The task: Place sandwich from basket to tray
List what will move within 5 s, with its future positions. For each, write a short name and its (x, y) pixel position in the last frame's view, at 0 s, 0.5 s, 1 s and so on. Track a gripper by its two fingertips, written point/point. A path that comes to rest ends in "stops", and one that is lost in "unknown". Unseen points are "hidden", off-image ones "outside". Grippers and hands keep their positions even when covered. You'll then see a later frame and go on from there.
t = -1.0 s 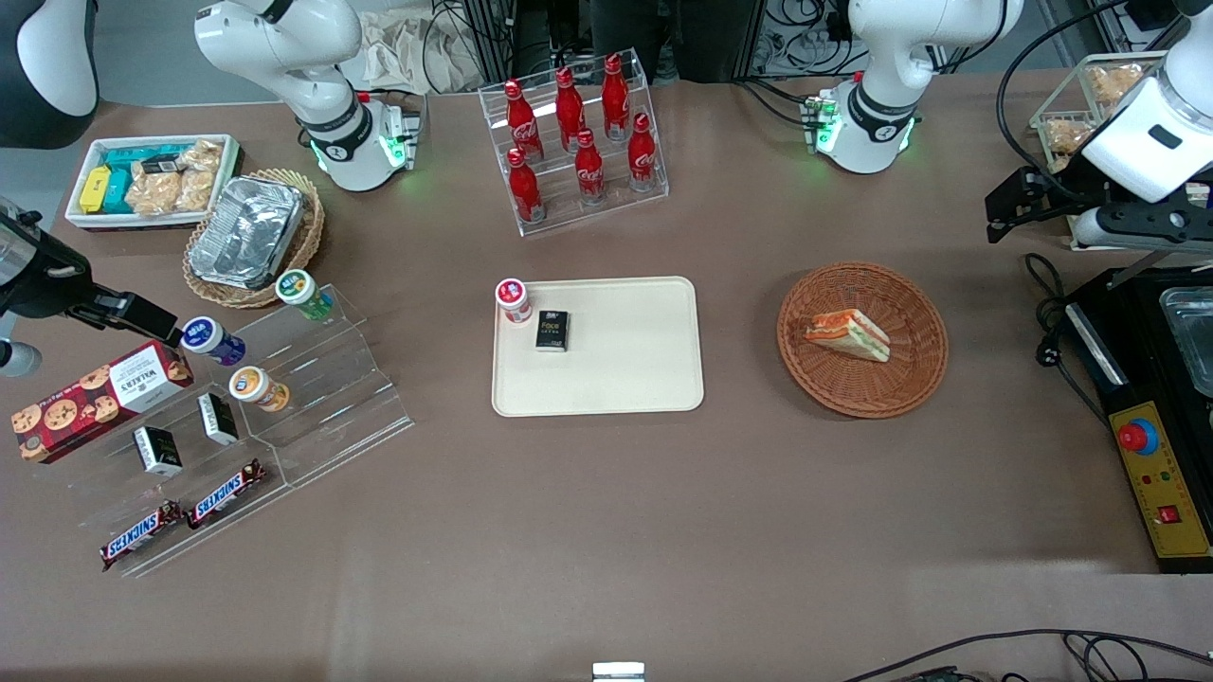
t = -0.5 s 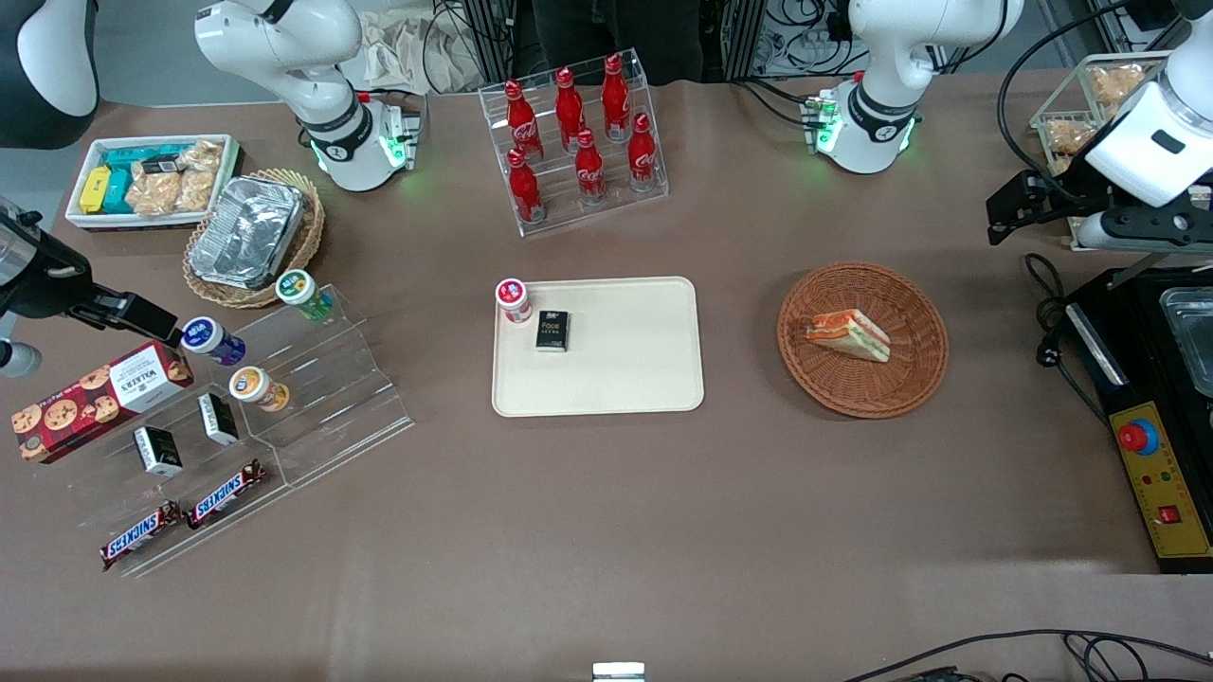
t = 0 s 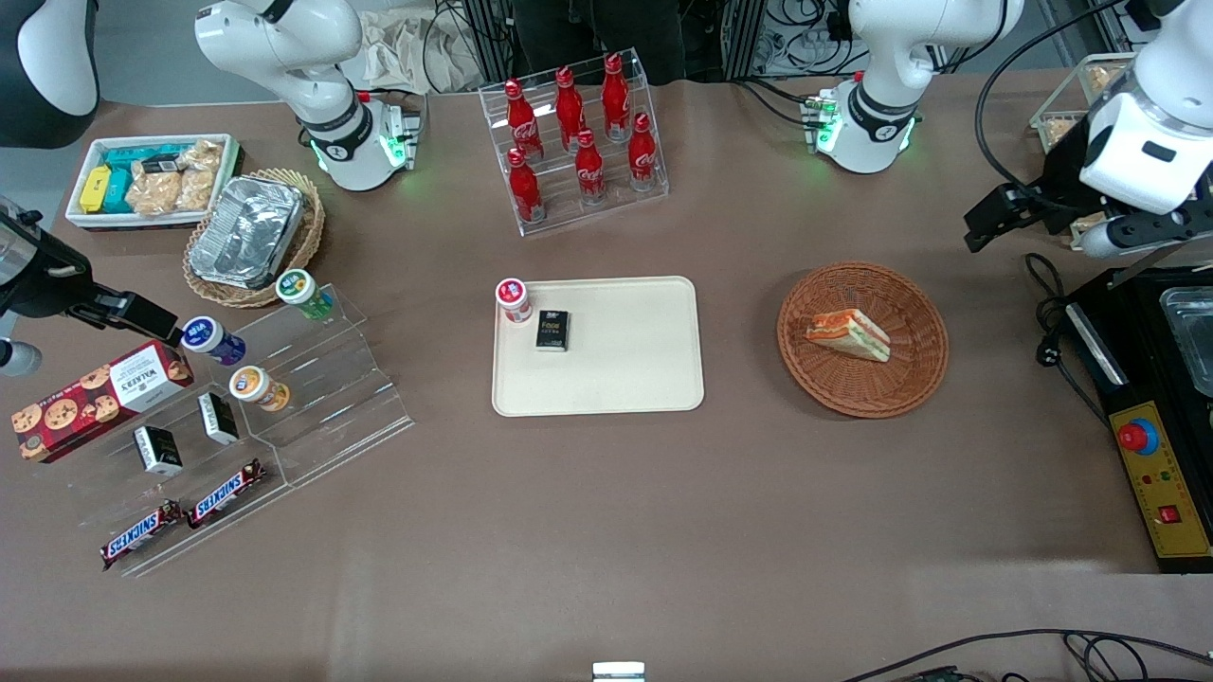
wrapped triangular sandwich: (849, 335) (849, 335) (849, 335) (849, 335) (849, 335) (849, 335) (851, 335) (887, 316) (851, 297) (781, 299) (730, 306)
gripper: (972, 244)/(1042, 227) (936, 268)/(971, 215) (896, 313)/(913, 259) (866, 330)/(878, 284) (854, 343)/(865, 300) (849, 342)/(858, 311) (853, 343)/(858, 328) (886, 317)/(893, 308) (847, 284)/(859, 279) (752, 250)/(765, 248) (706, 289)/(718, 289)

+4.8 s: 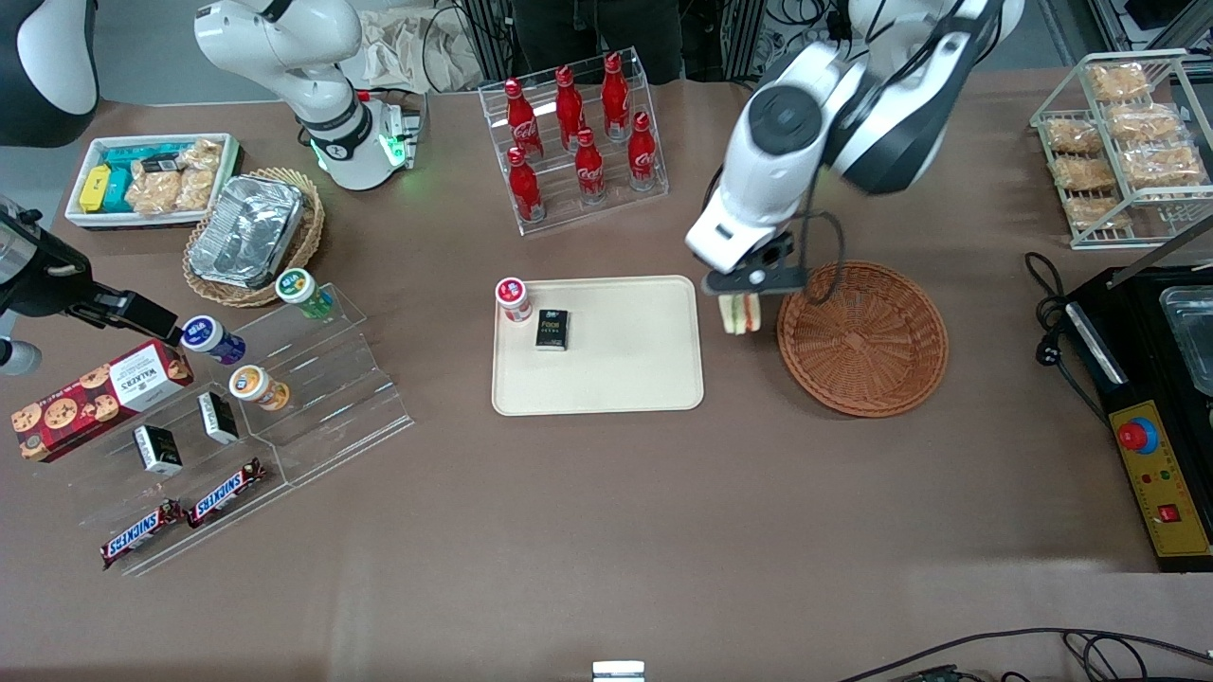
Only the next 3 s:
wrapped triangular sandwich: (741, 299) (714, 315) (688, 330) (673, 339) stops
gripper: (728, 270)/(740, 269) (684, 309)/(695, 310) (668, 323)/(678, 324) (662, 326)/(692, 329) (667, 321)/(722, 323) (760, 287)/(830, 283) (860, 276)/(935, 272)

